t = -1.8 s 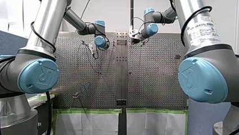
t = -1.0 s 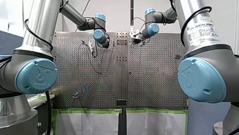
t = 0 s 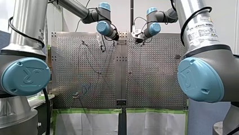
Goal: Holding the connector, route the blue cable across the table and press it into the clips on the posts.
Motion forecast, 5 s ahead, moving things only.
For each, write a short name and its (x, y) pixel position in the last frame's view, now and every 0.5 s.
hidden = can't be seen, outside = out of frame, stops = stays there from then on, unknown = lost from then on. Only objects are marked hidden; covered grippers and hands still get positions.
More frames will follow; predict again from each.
blue cable with connector: (92, 67) (92, 67) (93, 68) (93, 68) (93, 68) (93, 68) (94, 69) (94, 69) (95, 70) stops
robot's left gripper: (118, 36) (121, 36) (122, 38) (124, 39) (125, 44) (125, 46) (124, 47) (125, 53) (125, 58) (123, 64) (123, 72)
robot's right gripper: (136, 41) (137, 41) (137, 41) (137, 41) (137, 41) (137, 41) (136, 42) (137, 49) (138, 55) (139, 60) (141, 69)

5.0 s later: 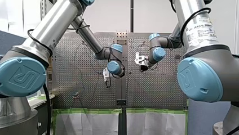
blue cable with connector: (96, 71) (96, 72) (97, 72) (97, 72) (98, 72) (98, 72) (99, 72) (100, 71) (101, 70) stops
robot's left gripper: (123, 72) (124, 74) (123, 72) (123, 74) (122, 71) (124, 73) (126, 70) (130, 67) (139, 66) (141, 65) (142, 70)
robot's right gripper: (141, 69) (142, 72) (145, 72) (146, 73) (149, 71) (151, 70) (154, 69) (154, 68) (153, 65) stops

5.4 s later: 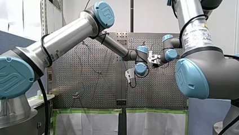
blue cable with connector: (102, 68) (103, 68) (103, 68) (103, 68) (104, 67) (104, 66) (105, 64) (105, 63) stops
robot's left gripper: (142, 71) (141, 74) (141, 70) (141, 70) (140, 71) (140, 67) (140, 56) (140, 49) (139, 47) (137, 46) (136, 46)
robot's right gripper: (153, 65) (153, 65) (153, 65) (153, 65) (152, 64) (152, 60) (152, 49) (153, 46) (153, 41) stops

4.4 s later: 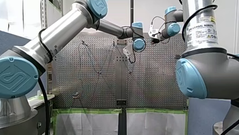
robot's left gripper: (138, 46) (136, 46) (139, 47) (140, 50) (139, 45) (135, 39) (132, 31) (131, 24) (128, 16) (125, 14) (126, 32)

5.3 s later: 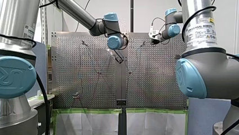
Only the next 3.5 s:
robot's left gripper: (126, 39) (123, 49) (117, 57) (112, 63) (109, 67) stops

